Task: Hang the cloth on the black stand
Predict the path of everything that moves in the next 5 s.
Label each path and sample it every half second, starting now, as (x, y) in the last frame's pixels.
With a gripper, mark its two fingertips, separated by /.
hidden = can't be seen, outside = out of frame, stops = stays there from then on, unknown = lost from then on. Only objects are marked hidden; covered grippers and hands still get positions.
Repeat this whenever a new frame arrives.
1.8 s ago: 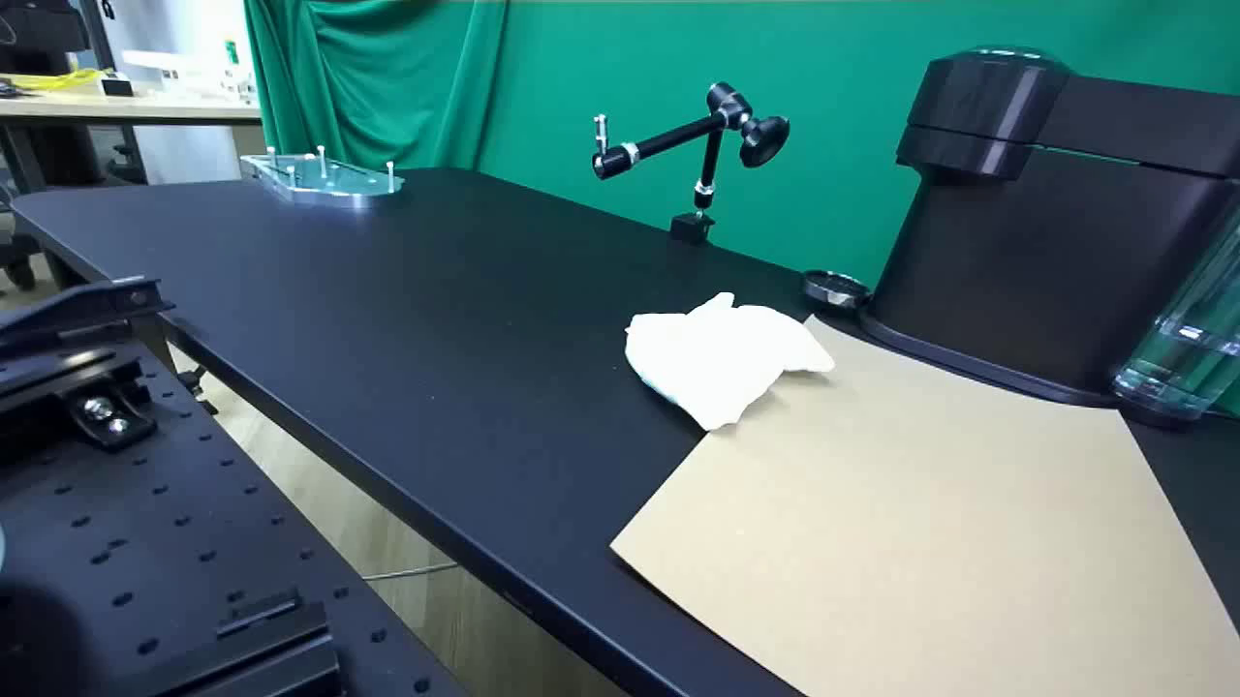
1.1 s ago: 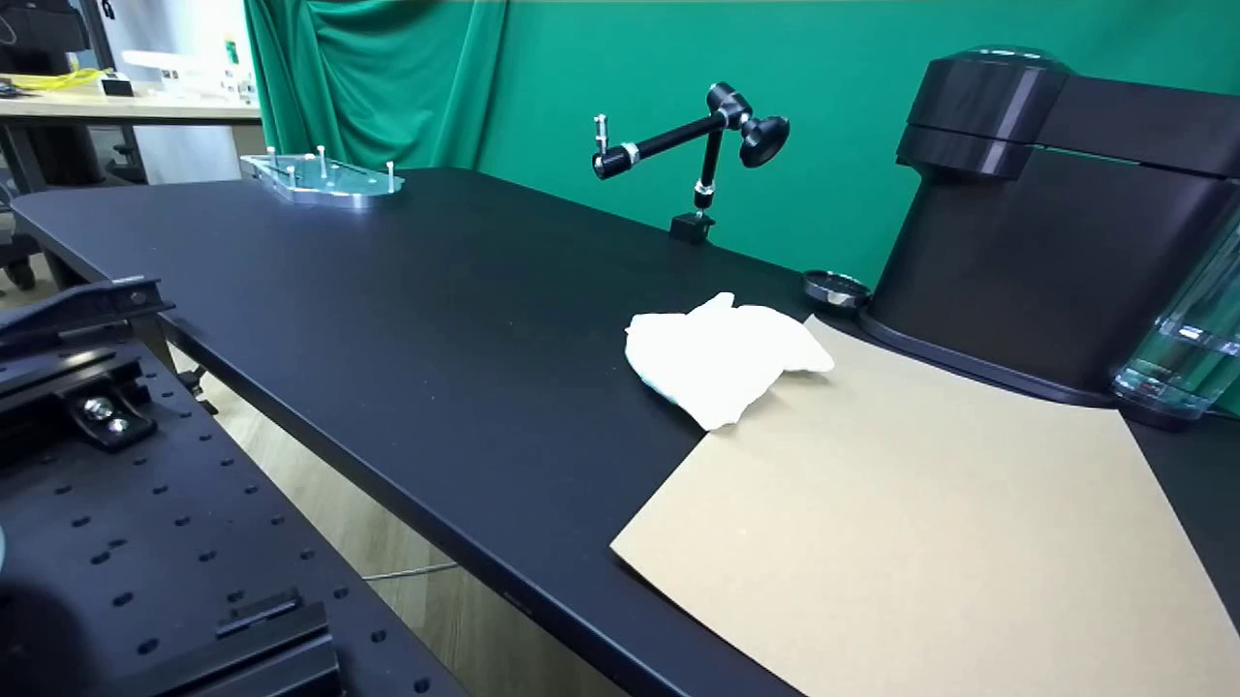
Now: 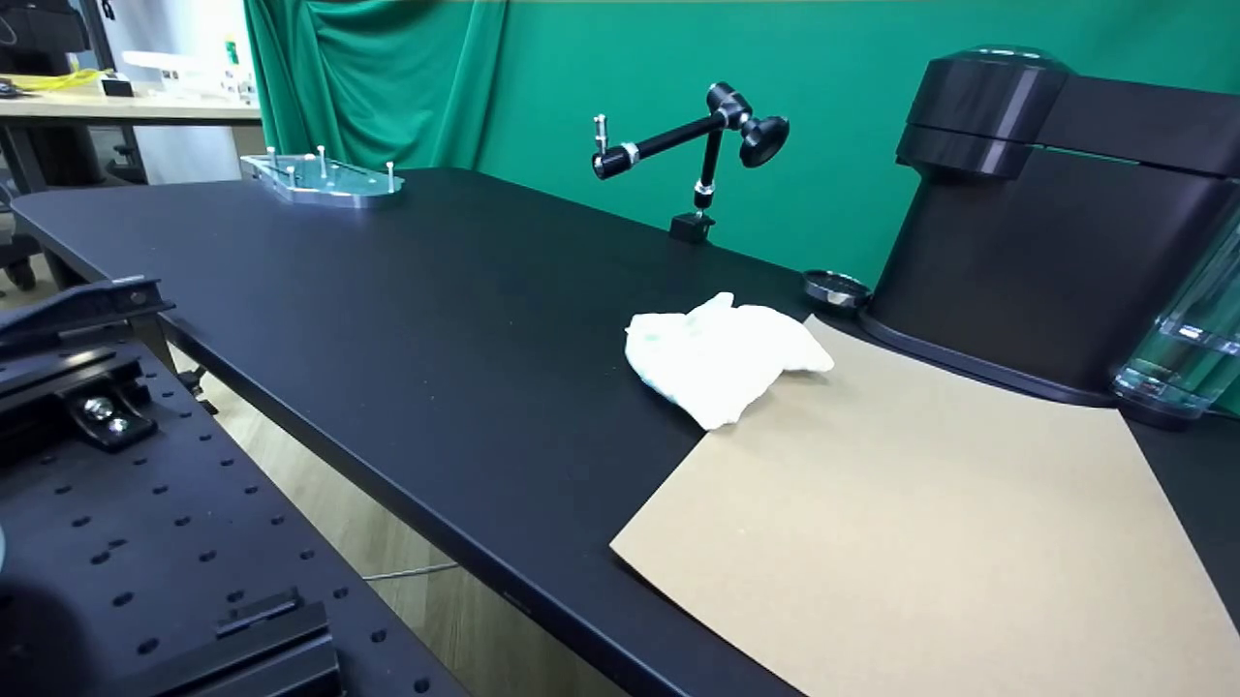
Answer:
white cloth: (723, 358) (723, 358) (723, 358) (723, 358) (723, 358) (723, 358) (723, 358) (724, 360) (729, 318) (736, 255) (709, 196)
black Robotiq gripper: outside outside outside (671, 187)/(806, 210) (673, 212)/(807, 233) (680, 251)/(804, 275) (684, 294)/(769, 313) (719, 315)/(746, 321) (737, 261)/(745, 263) (741, 174)/(749, 175) (705, 112)/(712, 112)

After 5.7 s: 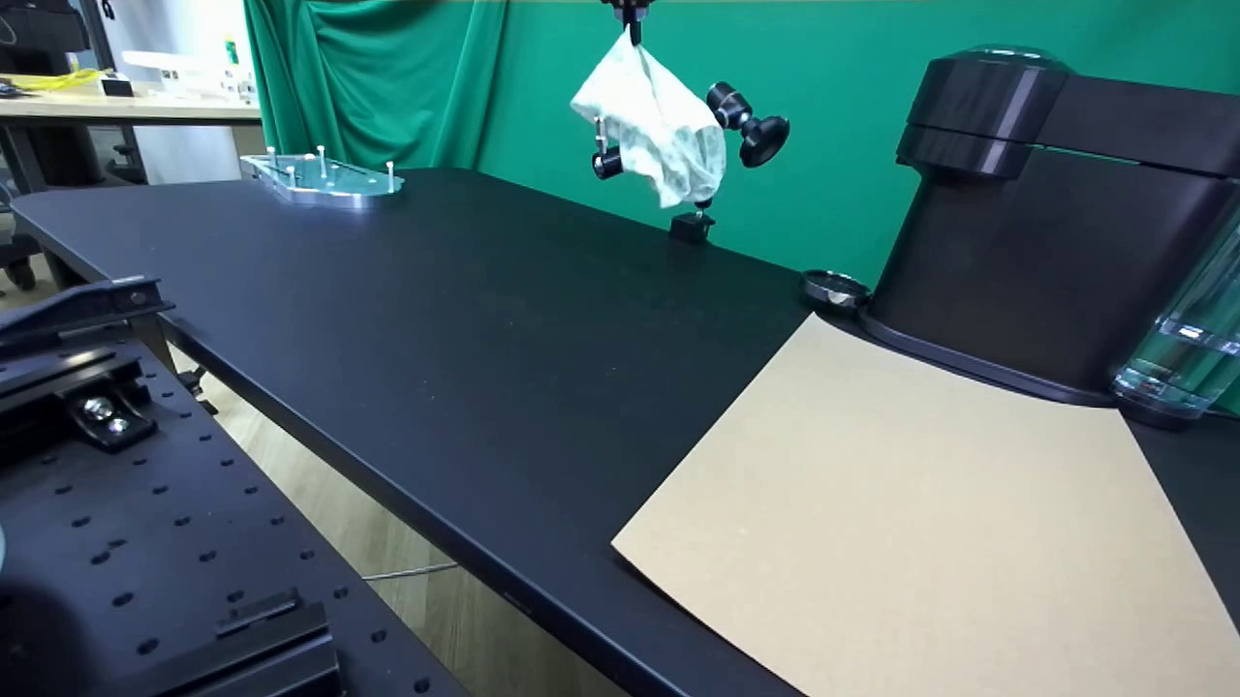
white cloth: (651, 120) (645, 128) (638, 141) (634, 161) (630, 174) stops
black Robotiq gripper: (632, 45)/(637, 45) (629, 50)/(634, 50) (624, 61)/(630, 61) (607, 86)/(614, 86) (591, 107)/(600, 107) (576, 128)/(596, 127) (563, 145)/(594, 143) (561, 147)/(599, 144) (571, 147)/(583, 147) (552, 163)/(578, 162) (534, 145)/(574, 139)

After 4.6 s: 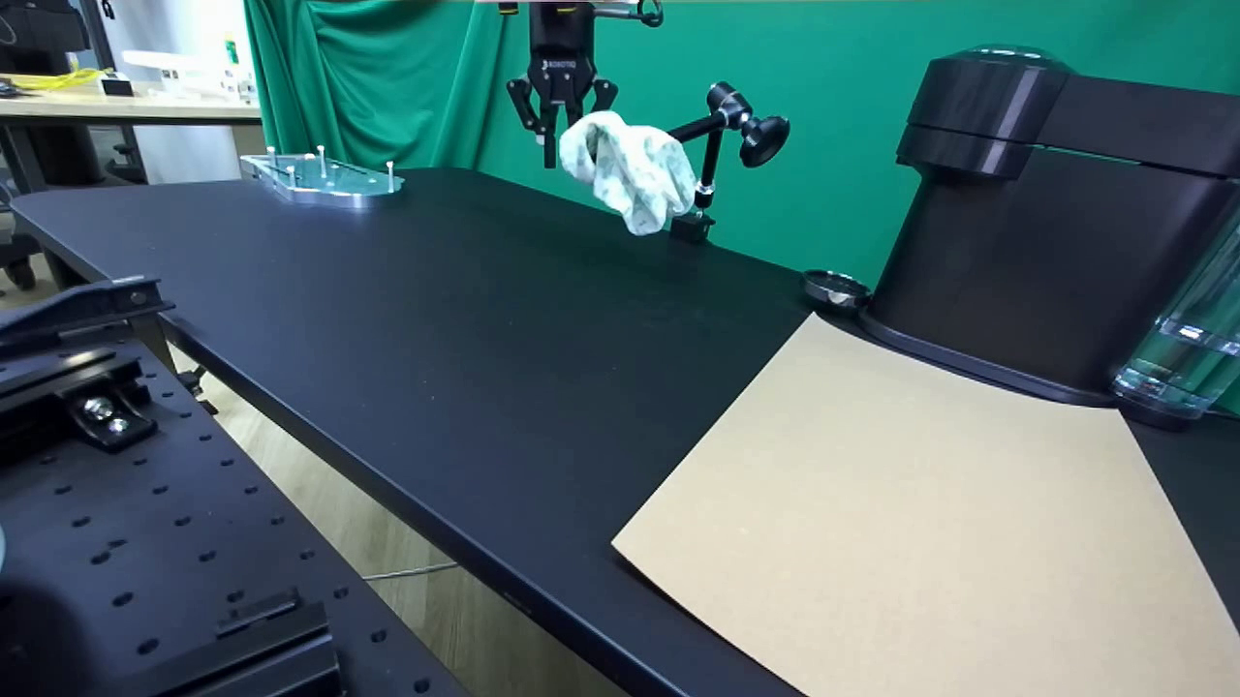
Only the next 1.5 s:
black Robotiq gripper: (548, 167)/(577, 165) (530, 140)/(573, 132) (513, 114)/(568, 100) (496, 89)/(564, 70)

